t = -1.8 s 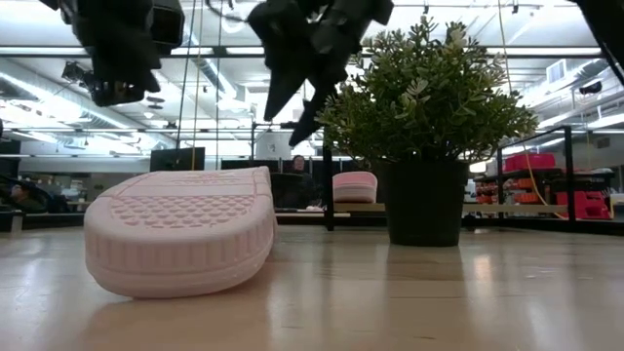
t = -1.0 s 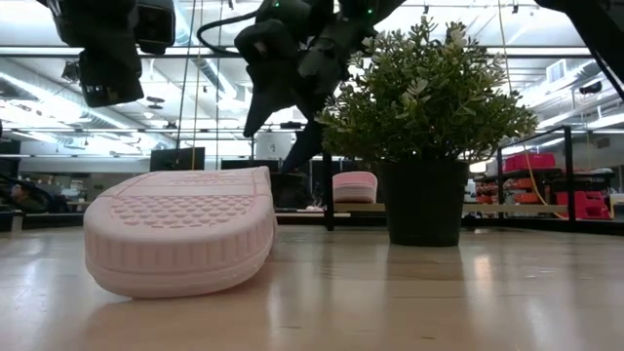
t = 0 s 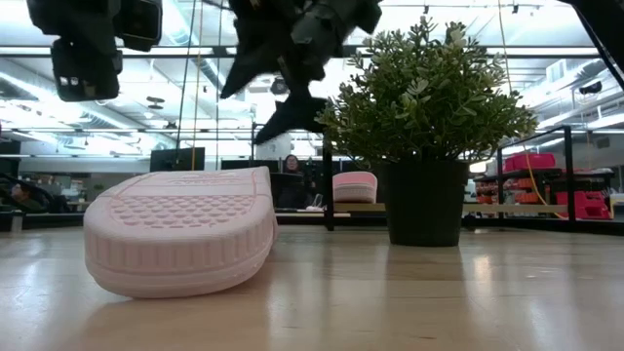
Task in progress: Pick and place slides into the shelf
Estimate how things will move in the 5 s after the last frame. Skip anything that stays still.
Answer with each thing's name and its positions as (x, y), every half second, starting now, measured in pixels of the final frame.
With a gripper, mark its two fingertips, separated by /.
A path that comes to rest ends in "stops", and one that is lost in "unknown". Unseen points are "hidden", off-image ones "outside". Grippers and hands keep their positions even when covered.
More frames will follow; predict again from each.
pink slide sandal: (180, 231) (180, 231) (180, 231) (180, 231) (180, 231) (180, 231) (179, 231) (171, 228) (153, 221) (204, 137) (255, 53)
robot's left gripper: (112, 86)/(110, 55) (122, 86)/(124, 54) (141, 66)/(145, 28) (118, 93)/(114, 50) (122, 93)/(114, 51) (127, 93)/(119, 51) (147, 92)/(144, 54) (145, 91)/(142, 54) stops
robot's right gripper: (216, 89)/(246, 135) outside/(274, 34) outside/(423, 42) outside/(367, 43) (277, 81)/(334, 148) (243, 116)/(302, 181) (196, 165)/(258, 233) (179, 185)/(239, 248) (163, 189)/(180, 212) (90, 10)/(116, 39) outside

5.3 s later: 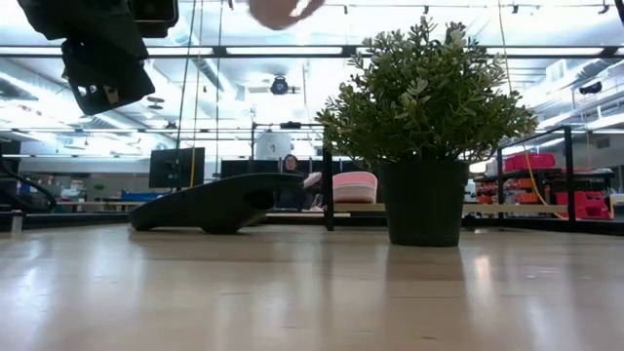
pink slide sandal: (286, 2) (339, 3) (356, 8) hidden hidden hidden hidden hidden hidden hidden hidden
robot's left gripper: (146, 89)/(140, 56) (135, 85)/(126, 49) (178, 68)/(173, 38) (251, 48)/(255, 36) (260, 41)/(265, 35) (262, 47)/(267, 43) (263, 46)/(267, 43) (263, 48)/(266, 45) stops
robot's right gripper: outside outside outside (405, 45)/(413, 47) (429, 91)/(435, 92) (434, 125)/(440, 125) (440, 154)/(445, 152) (439, 165)/(444, 163) (436, 164)/(440, 162) (427, 168)/(432, 166) (436, 166)/(441, 164)

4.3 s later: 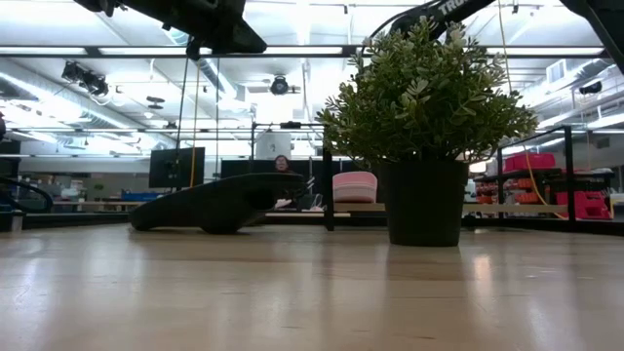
robot's left gripper: (263, 49)/(266, 47) (263, 51)/(265, 49) (262, 53)/(264, 52) (261, 56)/(263, 54) (260, 60)/(261, 59) stops
robot's right gripper: (434, 166)/(439, 164) (431, 167)/(436, 166) (439, 174)/(444, 171) (424, 182)/(429, 181) (407, 187)/(425, 184) (392, 186)/(412, 185) (391, 184)/(403, 183) (394, 185)/(407, 184) (391, 185)/(403, 185) (380, 168)/(393, 170) (398, 147)/(409, 147)

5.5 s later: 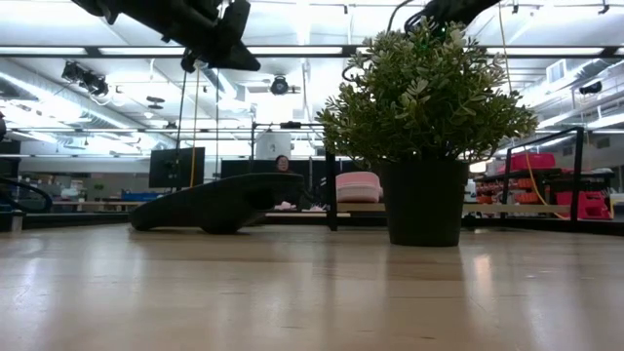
robot's left gripper: (258, 68)/(259, 67) (257, 68)/(259, 68) (258, 68)/(259, 68) (258, 68)/(258, 68) (258, 68)/(258, 68) (257, 68)/(259, 68) (257, 68)/(259, 68) (256, 75)/(256, 74) (260, 70)/(261, 69) (220, 75)/(221, 73) (203, 85)/(205, 81)
robot's right gripper: (404, 152)/(407, 148) (404, 171)/(405, 161) (412, 180)/(413, 171) (412, 179)/(412, 177) (417, 174)/(417, 174) (406, 176)/(406, 175) (401, 178)/(403, 175) (393, 172)/(395, 168) (347, 74)/(355, 80) (324, 24)/(330, 41) (304, 33)/(307, 48)

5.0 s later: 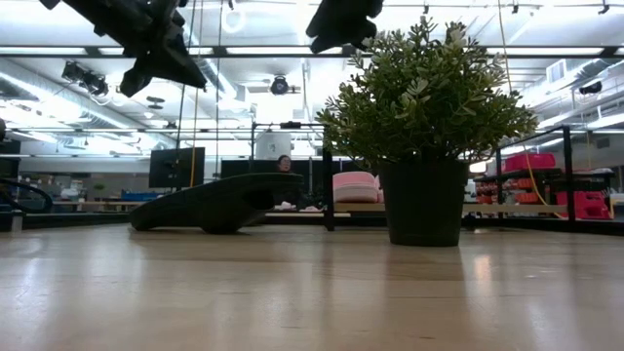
robot's left gripper: (203, 85)/(205, 81) (202, 76)/(203, 73) (203, 77)/(203, 74) (200, 79)/(202, 76) (192, 79)/(193, 76) (191, 82)/(193, 77) (188, 84)/(190, 80) (176, 100)/(178, 93) (171, 136)/(158, 125) (193, 155)/(179, 160) (179, 175)/(168, 191)
robot's right gripper: (304, 33)/(307, 48) (291, 35)/(297, 48) (284, 81)/(300, 97) (274, 66)/(286, 81) (269, 76)/(277, 87) (276, 101)/(272, 97) (268, 139)/(263, 130) (238, 65)/(251, 72) (246, 44)/(263, 55) (249, 48)/(265, 59) (260, 46)/(274, 56)

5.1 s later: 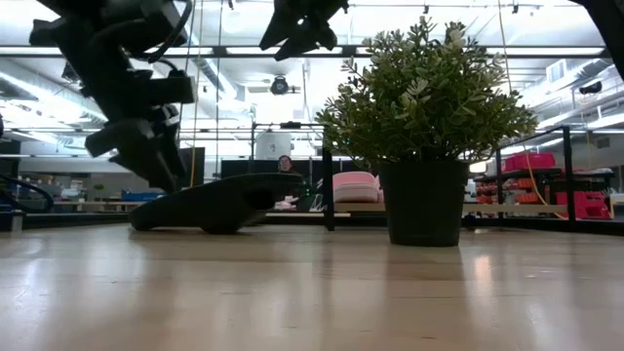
black slide sandal: (216, 203) (222, 205) (225, 205) (222, 201) (221, 150) (234, 164) (274, 210) (284, 215) stops
robot's left gripper: (183, 175)/(173, 190) (193, 199)/(183, 219) (192, 207)/(186, 224) (200, 197)/(198, 206) (195, 147)/(196, 146) outside (211, 45)/(214, 38) (196, 103)/(201, 91) (203, 122)/(208, 110) (209, 116)/(211, 103) (236, 107)/(226, 103)
robot's right gripper: (260, 46)/(274, 56) (259, 45)/(274, 56) (258, 44)/(273, 56) (260, 44)/(272, 55) outside/(303, 3) outside outside outside (327, 16)/(337, 33) (319, 39)/(331, 55) (319, 40)/(331, 56)

